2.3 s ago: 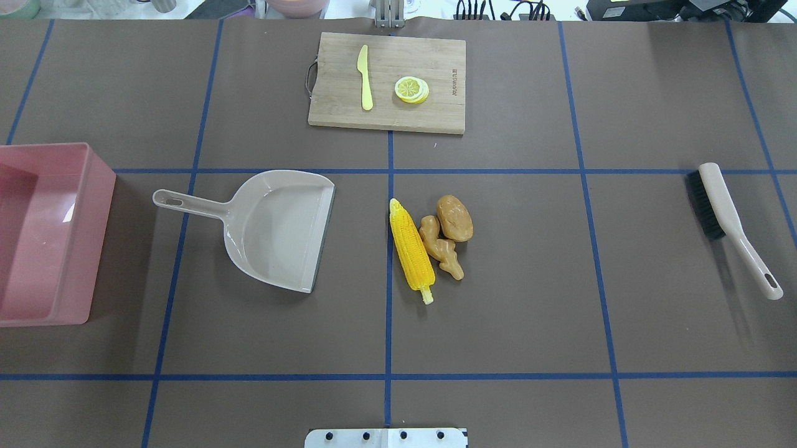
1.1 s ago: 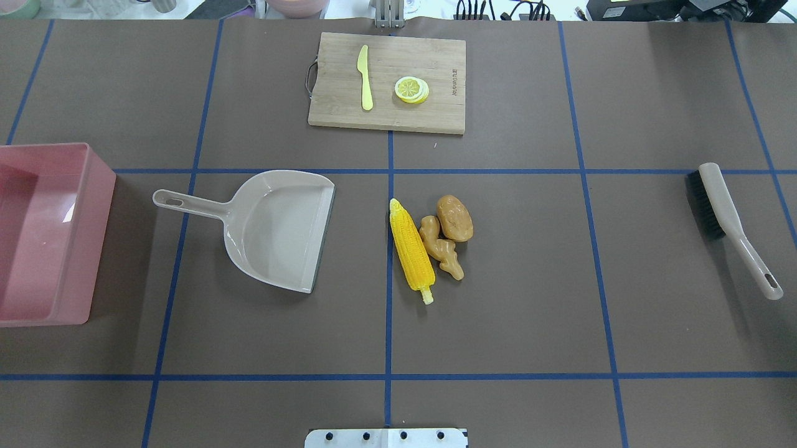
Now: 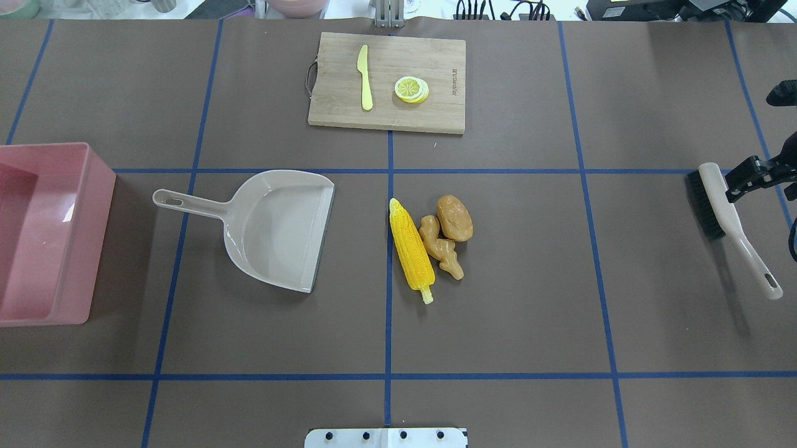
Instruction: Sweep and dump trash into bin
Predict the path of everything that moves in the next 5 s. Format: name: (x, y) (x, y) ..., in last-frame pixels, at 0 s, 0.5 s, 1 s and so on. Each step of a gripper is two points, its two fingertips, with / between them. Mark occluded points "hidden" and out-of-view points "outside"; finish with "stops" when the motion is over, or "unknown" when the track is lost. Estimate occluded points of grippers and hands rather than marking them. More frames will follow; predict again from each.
white hand brush with black bristles: (727, 221) (727, 221) (727, 221) (727, 221) (727, 221) (727, 221) (732, 221) (730, 211) (721, 199) (697, 195) (651, 182)
robot's left gripper: outside outside outside (20, 91)/(60, 119) (110, 117)/(138, 157) (161, 152)/(171, 197) (175, 162)/(178, 207) (191, 184)/(190, 228) (195, 194)/(193, 237) (200, 198)/(199, 233) (203, 207)/(202, 226)
robot's right gripper: (740, 213)/(795, 211) (774, 255)/outside (761, 264)/outside (720, 261)/(770, 266) (731, 277)/(782, 280) (744, 286)/(773, 286) (755, 285)/(769, 284) (760, 263)/(775, 262) (752, 255)/(766, 254) (733, 254)/(747, 252) (680, 233)/(692, 229)

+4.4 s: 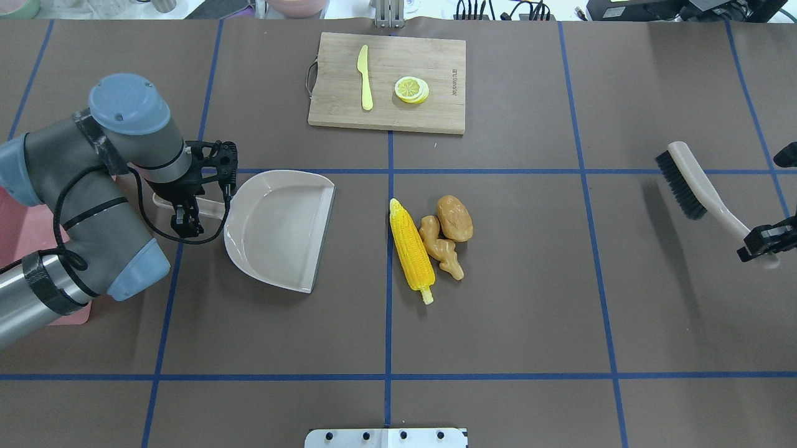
white hand brush with black bristles: (706, 198) (660, 184) (618, 171) (615, 168) (613, 173) (611, 176) (612, 173) (613, 170) (583, 187) (553, 203) (527, 226)
white dustpan: (268, 228) (270, 216) (274, 205) (296, 197) (309, 209) (322, 224) (334, 238) stops
robot's left gripper: (200, 196)/(198, 234) (203, 205)/(202, 228) (206, 205)/(205, 220) (228, 191)/(226, 207) (242, 194)/(240, 209) (256, 215)/(254, 230) (269, 229)/(266, 244) stops
robot's right gripper: (739, 256)/(752, 254) (690, 234)/(703, 231) (655, 228)/(666, 224) (653, 225)/(665, 221) (651, 227)/(663, 223) (647, 233)/(659, 228) (649, 232)/(662, 230) (635, 229)/(649, 228) (593, 249)/(606, 249) (560, 280)/(571, 281) (529, 301)/(539, 302)

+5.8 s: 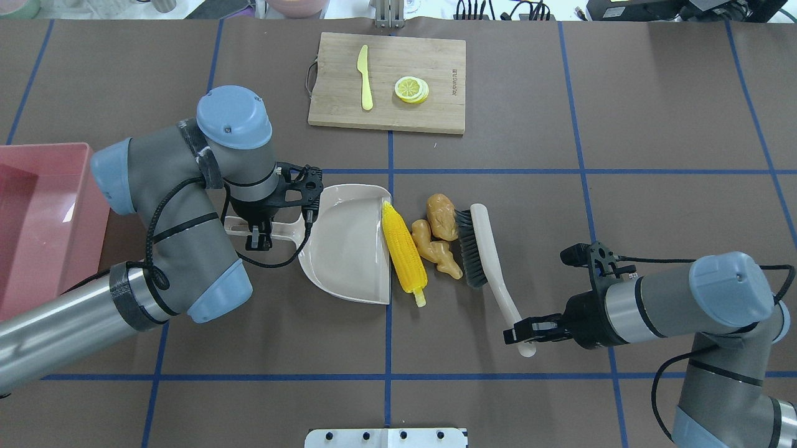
white hand brush with black bristles: (489, 268) (466, 286) (437, 296) (402, 289) (420, 256) (439, 222) (462, 198) (495, 208) (477, 234) (451, 251) (403, 257)
yellow corn cob: (403, 251) (391, 255) (381, 258) (349, 264) (348, 260) (347, 257) stops
ginger root: (435, 250) (418, 252) (401, 251) (362, 242) (362, 239) (363, 237) stops
brown potato: (442, 217) (431, 217) (432, 213) (431, 214) (431, 214) (431, 214) (431, 214) (431, 214) (429, 215) (410, 221) (374, 204)
robot's right gripper: (504, 337)/(515, 336) (483, 355)/(494, 354) (450, 368)/(462, 367) (409, 361)/(422, 360) (378, 355)/(392, 354) (408, 303)/(422, 304) (476, 264)/(489, 264) (509, 270)/(522, 270) (483, 306)/(496, 306) (442, 322)/(456, 321) (406, 326)/(421, 326)

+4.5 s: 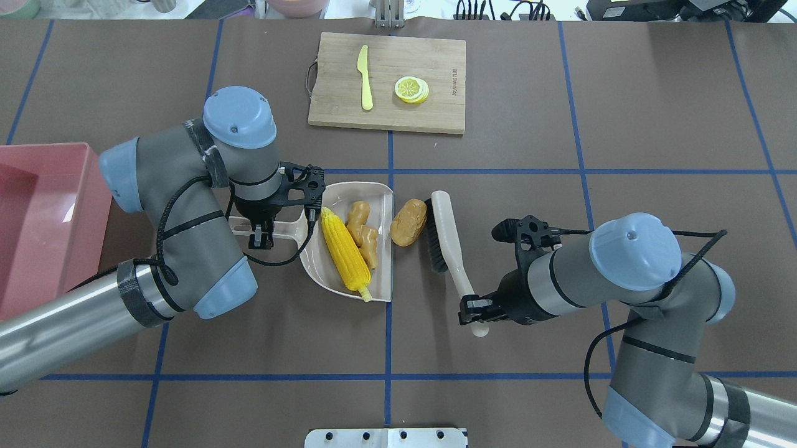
white hand brush with black bristles: (450, 251) (402, 257) (390, 254) (420, 226) (492, 192) (585, 177) (626, 178) (634, 188) (636, 204) (637, 214) (637, 216)
white dustpan: (337, 240) (337, 239) (337, 238) (337, 232) (342, 219) (355, 195) (358, 155) (308, 111) (194, 69) (98, 81) (23, 152)
yellow corn cob: (346, 254) (345, 254) (345, 255) (349, 249) (358, 236) (373, 212) (379, 174) (332, 132) (224, 89) (127, 102) (40, 176)
ginger root: (364, 235) (360, 232) (354, 227) (359, 220) (368, 208) (381, 183) (384, 141) (332, 98) (218, 53) (120, 65) (39, 138)
brown potato: (408, 221) (373, 203) (356, 199) (357, 192) (362, 180) (373, 155) (371, 112) (312, 69) (189, 28) (88, 42) (13, 118)
robot's left gripper: (270, 231)/(268, 247) (270, 232)/(268, 247) (270, 231)/(268, 246) (269, 225)/(267, 240) (274, 219)/(272, 234) (288, 201)/(289, 216) (302, 179)/(305, 195) (253, 136)/(258, 152) (130, 82)/(139, 98) (22, 121)/(32, 136) outside
robot's right gripper: (440, 322)/(453, 322) (404, 326)/(419, 326) (391, 324)/(407, 324) (410, 301)/(426, 302) (501, 251)/(517, 250) (601, 246)/(618, 245) (634, 239)/(650, 239) (648, 250)/(663, 250) (652, 259)/(667, 259) (643, 259)/(672, 259) (653, 237)/(701, 238)

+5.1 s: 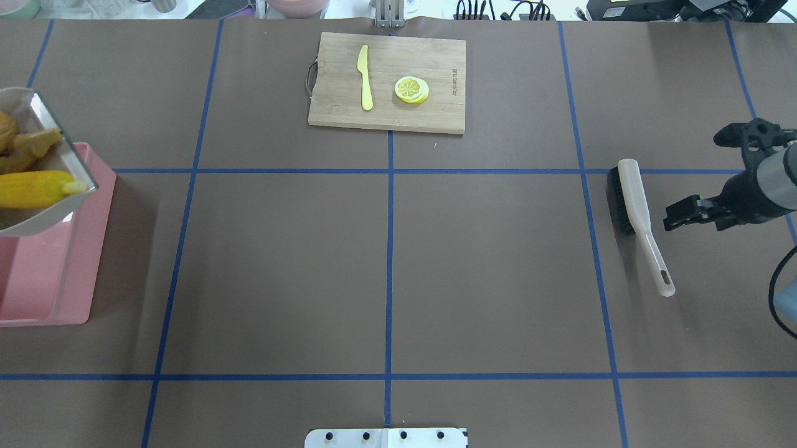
white dustpan: (10, 164) (1, 213) (2, 253) (1, 256) (1, 265) (1, 268) hidden hidden hidden hidden hidden
yellow corn cob: (25, 189) (4, 236) (1, 266) (1, 264) (1, 269) (1, 271) hidden hidden (22, 286) (21, 292) (19, 298)
ginger root: (25, 151) (7, 177) hidden hidden hidden hidden hidden (68, 194) (55, 235) (50, 255) (49, 262)
brown potato: (0, 131) hidden hidden hidden hidden hidden hidden (52, 179) (34, 188) stops
robot's right gripper: (662, 228)/(710, 228) (753, 192)/outside outside outside outside outside outside outside outside outside outside

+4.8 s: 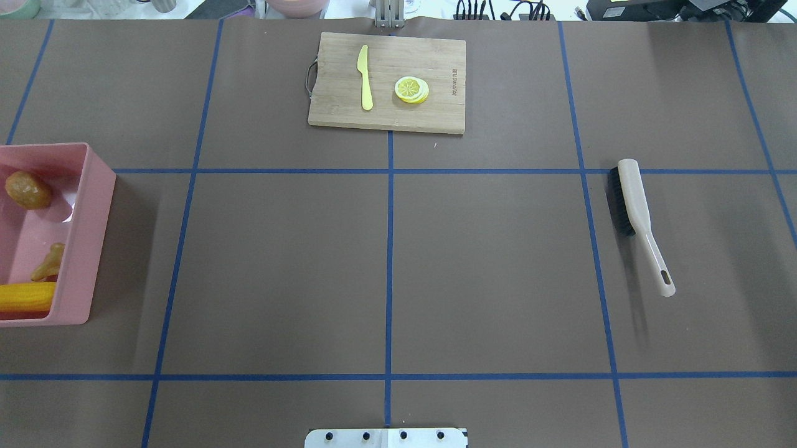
white dustpan: hidden hidden (5, 114) (74, 136) (142, 159) (222, 192) (295, 225) (313, 240) (322, 280) (321, 288) (320, 291)
robot's left gripper: outside outside outside outside (72, 165)/(72, 184) (180, 185)/(178, 202) (247, 223)/(244, 240) (245, 237)/(244, 254) (258, 275)/(257, 293) (257, 286)/(255, 303) (257, 286)/(255, 304)

